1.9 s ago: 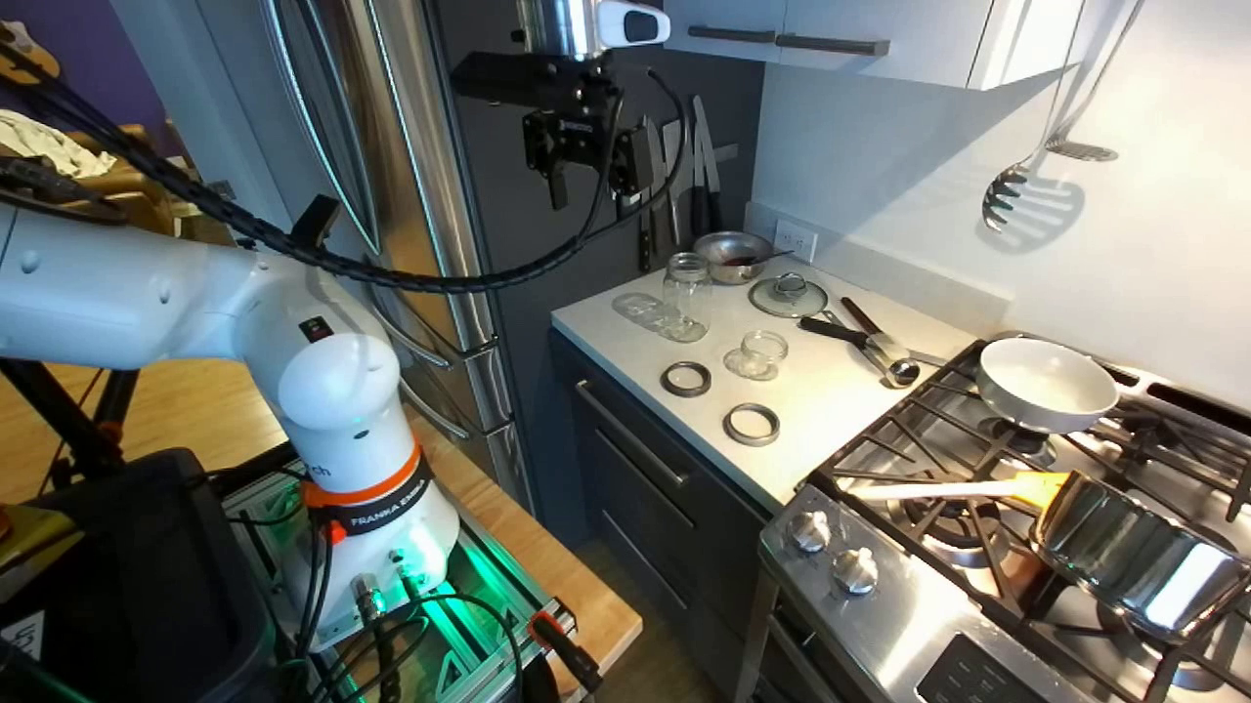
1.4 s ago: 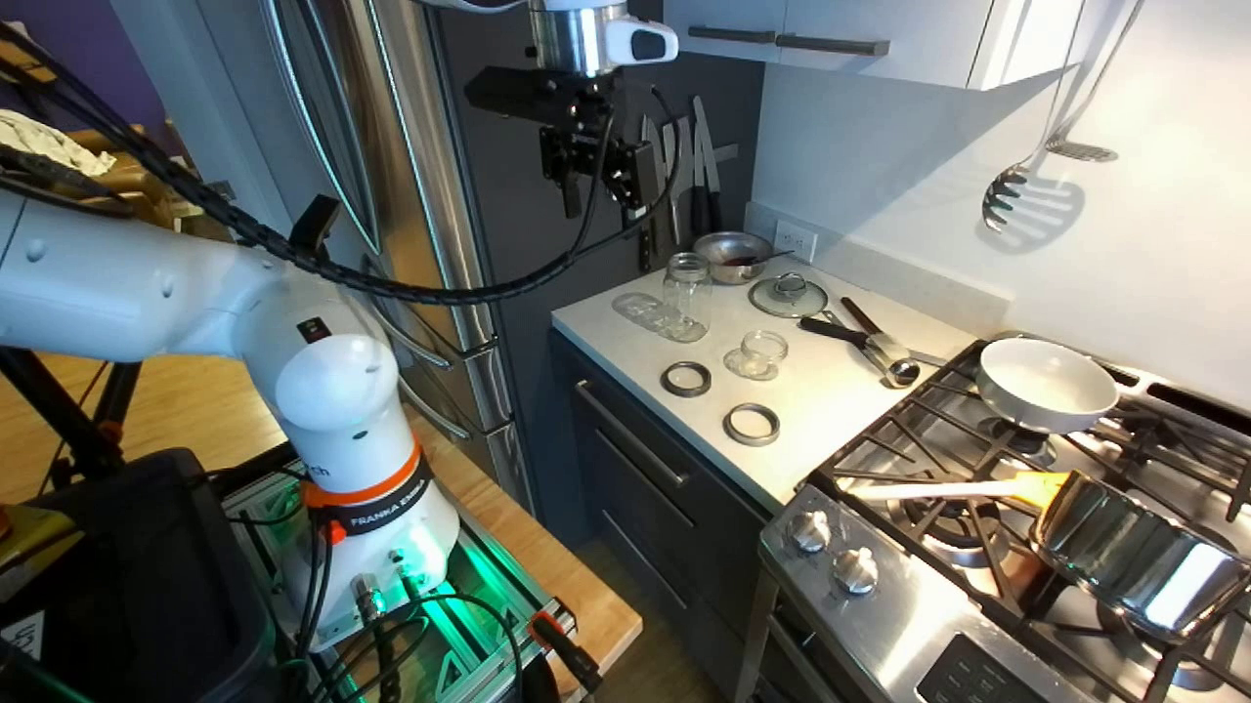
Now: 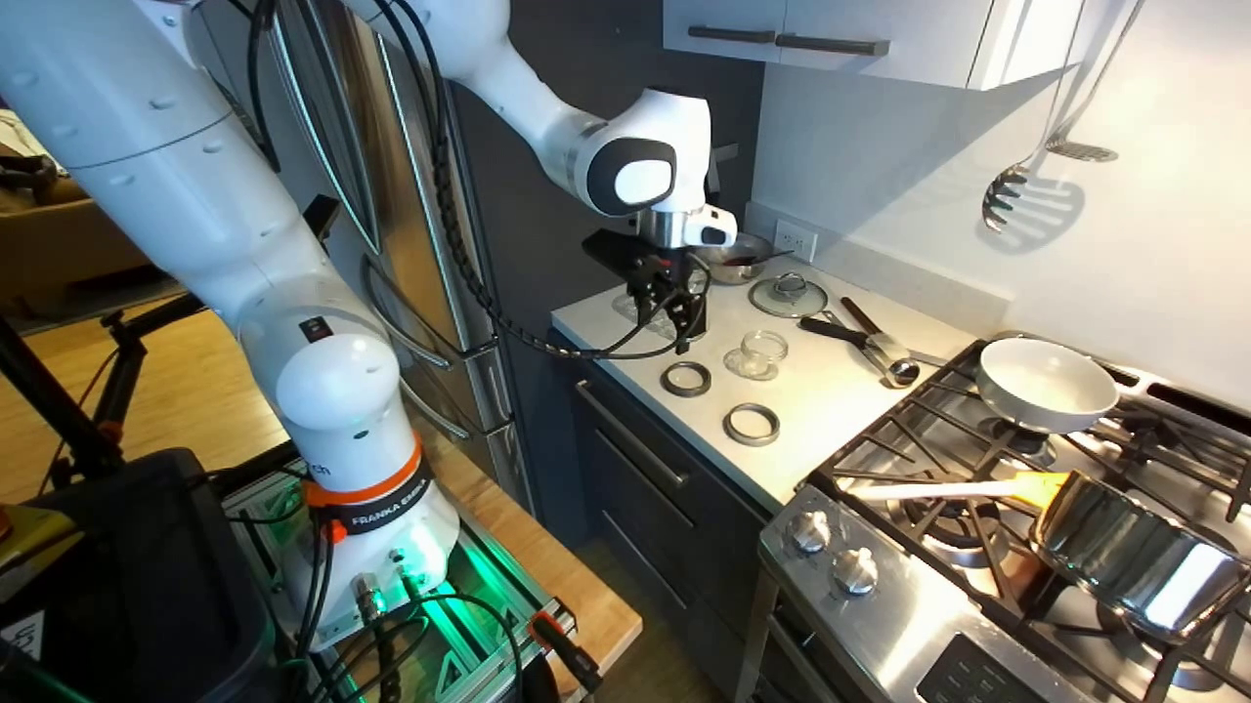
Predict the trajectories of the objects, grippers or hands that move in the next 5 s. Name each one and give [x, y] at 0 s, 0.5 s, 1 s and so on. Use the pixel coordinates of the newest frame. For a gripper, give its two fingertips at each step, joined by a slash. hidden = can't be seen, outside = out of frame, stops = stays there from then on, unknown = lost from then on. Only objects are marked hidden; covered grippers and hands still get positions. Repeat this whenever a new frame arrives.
metal jar lid ring: [686, 379] [686, 379] [686, 379] [686, 379] [686, 379] [686, 379] [682, 381] [685, 379] [692, 355] [690, 320] [691, 315]
gripper: [683, 352]/[646, 327] [704, 359]/[667, 335] [695, 373]/[658, 349] [703, 384]/[665, 362] [713, 390]/[676, 367] [709, 393]/[686, 378] [701, 392]/[697, 390] [702, 391]/[699, 389] [711, 365]/[707, 363] [711, 324]/[706, 323] [710, 327]/[706, 326]

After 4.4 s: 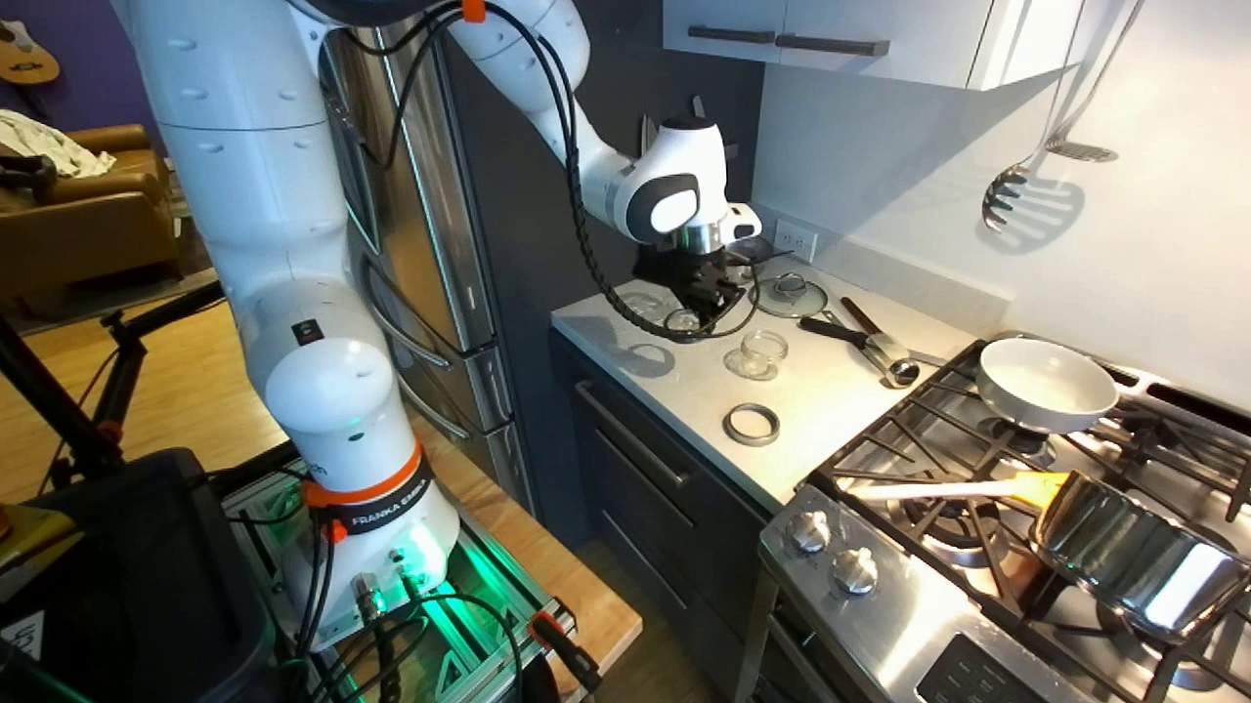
metal jar lid ring: [690, 320] [690, 318] [697, 293] [693, 274] [687, 256] stops
gripper: [711, 331]/[707, 330] [710, 328]/[706, 327] [721, 300]/[716, 300] [716, 273]/[712, 272] stops

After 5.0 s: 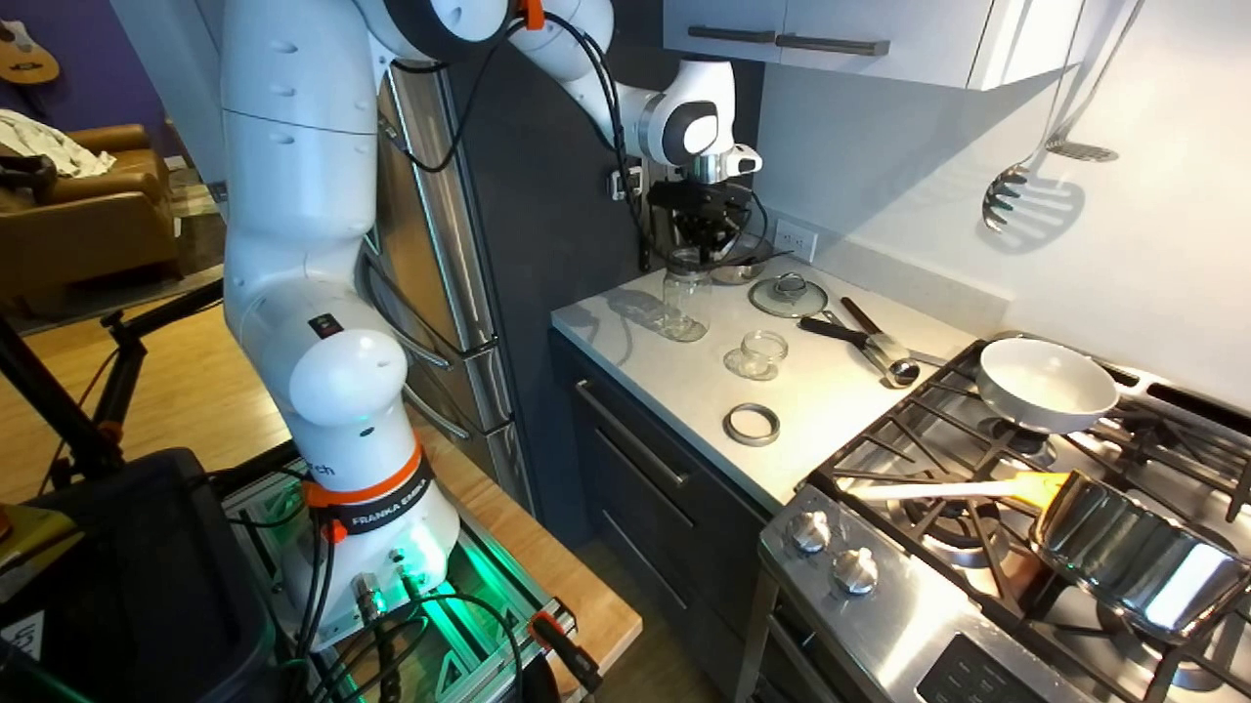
gripper: [710, 266]/[707, 265] [710, 267]/[707, 266] [711, 267]/[707, 266] [724, 265]/[697, 260] [737, 249]/[696, 241] [768, 255]/[720, 245] [780, 316]/[727, 305] [784, 334]/[729, 321] [791, 362]/[735, 349] [795, 390]/[738, 379] [808, 409]/[752, 404]

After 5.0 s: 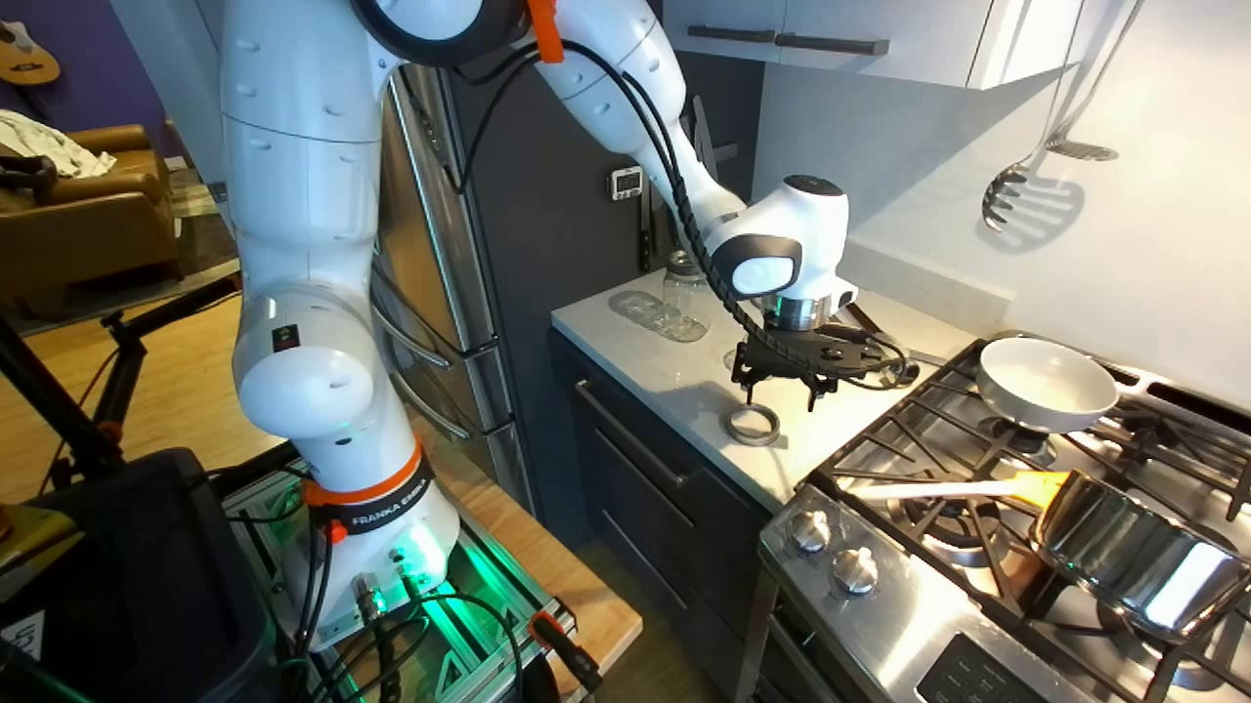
gripper: [808, 409]/[752, 404] [806, 422]/[755, 418] [805, 425]/[761, 423] [796, 428]/[761, 426] [794, 428]/[760, 425] [792, 429]/[763, 426] [780, 430]/[774, 429] [789, 423]/[781, 422] [798, 425]/[770, 422] [794, 430]/[766, 427] [782, 432]/[777, 432]

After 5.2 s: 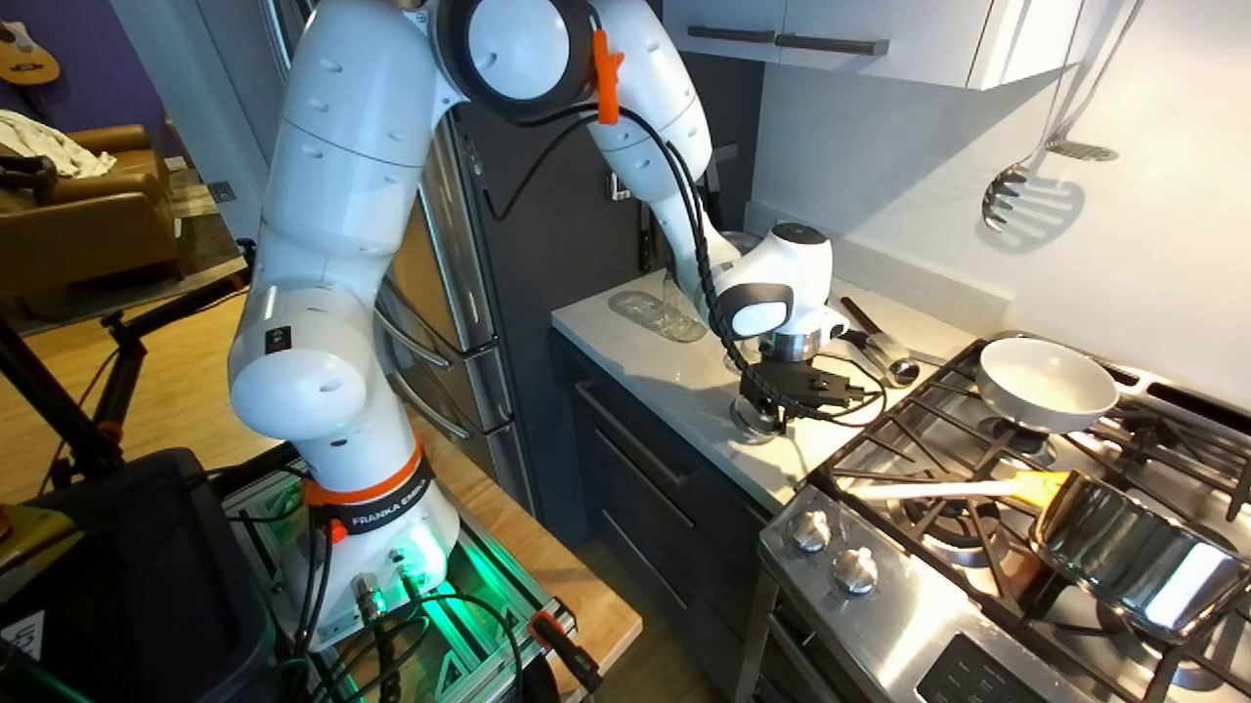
metal jar lid ring: [756, 416] [773, 393] [784, 360] [775, 351] [765, 342] stops
gripper: [782, 431]/[778, 431] [799, 411]/[795, 411] [815, 369]/[811, 369] [803, 351]/[799, 352] [792, 345]/[788, 346] stops

